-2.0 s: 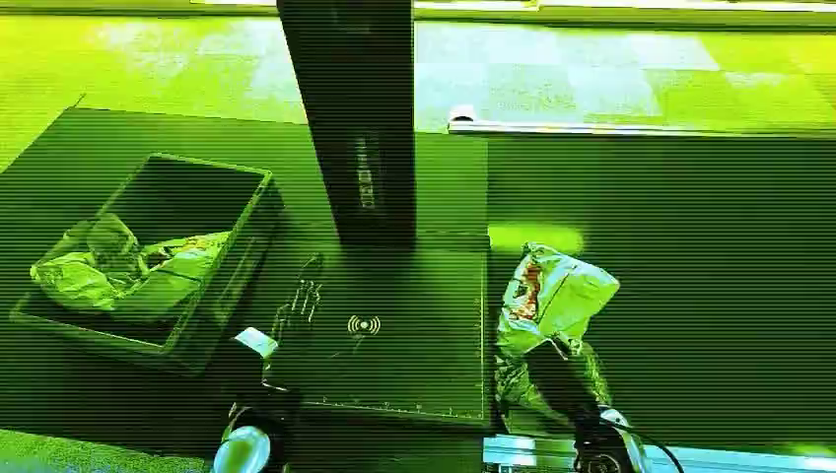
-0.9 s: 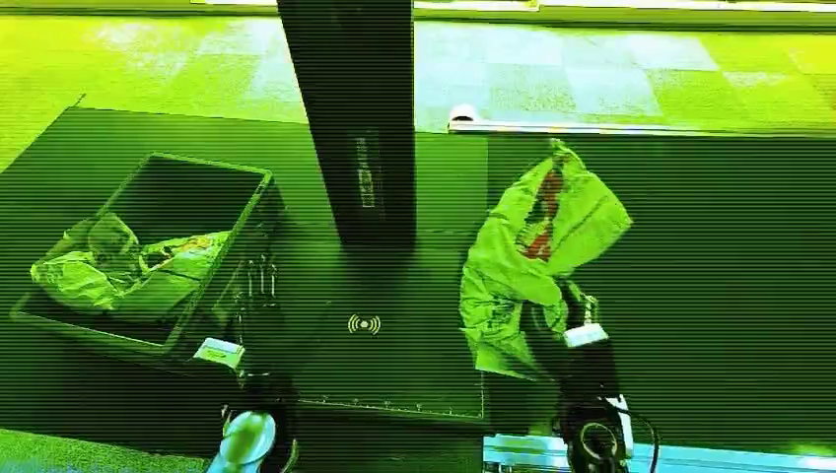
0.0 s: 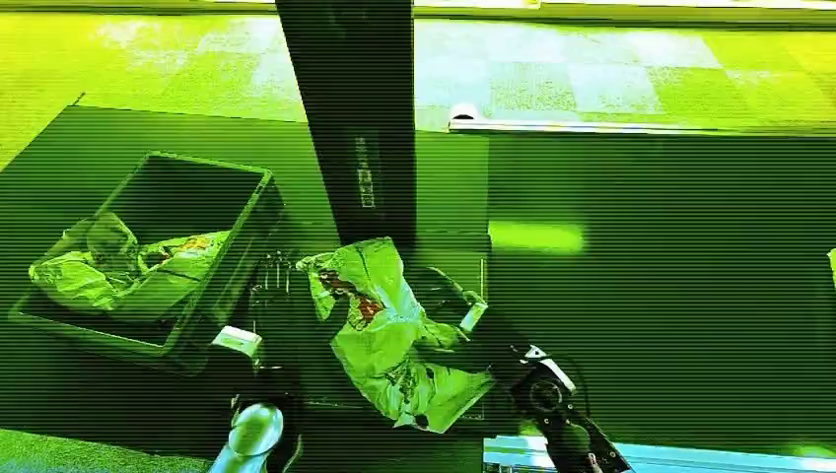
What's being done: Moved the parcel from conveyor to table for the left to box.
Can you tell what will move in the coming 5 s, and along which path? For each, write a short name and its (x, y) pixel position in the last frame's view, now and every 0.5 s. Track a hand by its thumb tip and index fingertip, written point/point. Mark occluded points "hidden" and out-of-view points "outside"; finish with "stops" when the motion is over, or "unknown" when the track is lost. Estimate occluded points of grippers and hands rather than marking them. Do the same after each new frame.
crumpled white parcel bag with red print: (391, 335) (392, 342) (391, 339) (391, 336) (385, 328) (379, 317) (345, 294) (271, 250) (196, 206) (176, 209) (213, 233)
flat white parcel bag with red and black logos: (833, 272) (829, 294) (824, 303) (819, 312) (813, 316) (807, 318) (801, 321) (796, 324) (792, 327) (786, 329) (781, 332)
left robot hand: (327, 333)/(286, 252) (324, 335)/(282, 255) (353, 342)/(337, 272) (382, 349)/(393, 289) (378, 339)/(383, 293) (365, 326)/(358, 293) (336, 297)/(318, 271) (280, 247)/(258, 217) (225, 196)/(199, 163) (191, 183)/(165, 142) (183, 209)/(129, 136)
right robot hand: (421, 353)/(426, 269) (457, 375)/(481, 284) (512, 355)/(557, 277) (568, 335)/(634, 270) (576, 330)/(647, 268) (573, 330)/(644, 267) (570, 328)/(642, 265) (568, 325)/(639, 263) (566, 323)/(636, 260) (563, 325)/(632, 263) (563, 327)/(630, 264)

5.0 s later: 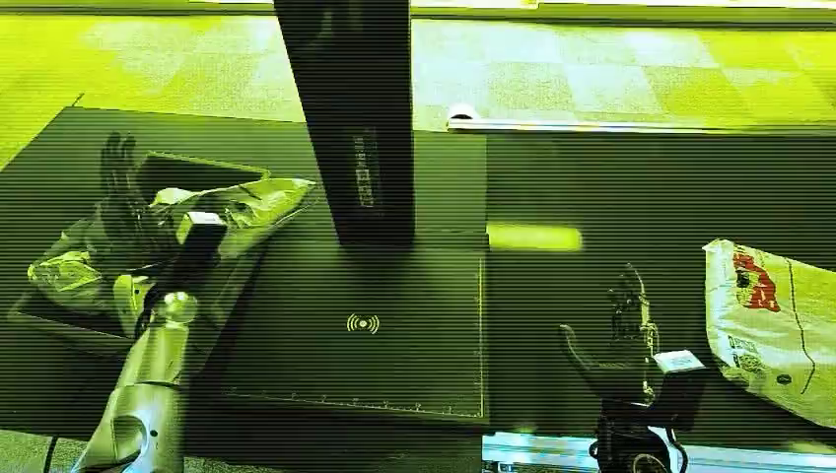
crumpled white parcel bag with red print: (213, 233) (226, 243) (240, 253) (250, 263) (247, 268) (243, 274) (261, 248) (178, 189) (111, 157) (113, 209) (119, 215)
flat white parcel bag with red and black logos: (781, 332) (776, 333) (770, 334) (764, 335) (757, 335) (750, 336) (743, 336) (732, 335) (720, 335) (705, 335) (692, 334)
left robot hand: (183, 209)/(129, 136) (216, 223)/(176, 160) (249, 237)/(224, 183) (274, 249)/(259, 204) (265, 250)/(246, 210) (256, 251)/(232, 217) (270, 222)/(248, 193) (168, 160)/(139, 121) (85, 127)/(50, 80) (83, 178)/(31, 128) (76, 179)/(10, 129)
right robot hand: (563, 327)/(630, 264) (565, 327)/(632, 265) (568, 328)/(635, 267) (570, 329)/(638, 269) (570, 334)/(638, 275) (571, 340)/(639, 281) (566, 340)/(632, 280) (560, 333)/(625, 273) (556, 325)/(619, 265) (555, 319)/(618, 258) (554, 321)/(614, 257)

